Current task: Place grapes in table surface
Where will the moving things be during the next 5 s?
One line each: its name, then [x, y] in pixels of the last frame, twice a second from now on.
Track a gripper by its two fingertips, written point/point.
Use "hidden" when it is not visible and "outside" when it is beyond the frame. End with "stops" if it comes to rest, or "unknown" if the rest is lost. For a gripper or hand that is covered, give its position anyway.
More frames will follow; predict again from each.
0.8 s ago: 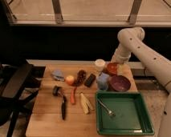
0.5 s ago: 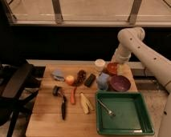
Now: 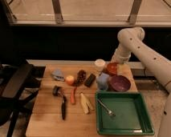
bunch of dark red grapes: [81, 78] [81, 78] [81, 78] [81, 78] [81, 78] [81, 78] [81, 78] [81, 78] [81, 78] [81, 75] [82, 72]
robot's right gripper: [119, 76]/[112, 64] [119, 76]/[112, 64] [117, 73]/[108, 62] [102, 72]/[90, 63] [92, 72]/[78, 65] [90, 72]/[77, 65] [84, 74]/[71, 68] [84, 77]/[72, 72] [85, 81]/[74, 75] [81, 81]/[75, 78] [78, 76]/[78, 76]

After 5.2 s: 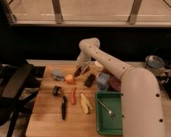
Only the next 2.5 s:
bunch of dark red grapes: [82, 70] [81, 69] [81, 68] [81, 66] [80, 69] [80, 71]
robot's right gripper: [80, 73]/[79, 72] [82, 64]/[82, 63] [81, 65]/[81, 64] [79, 68]/[78, 67] [79, 71]/[75, 69] [83, 75]/[73, 69]

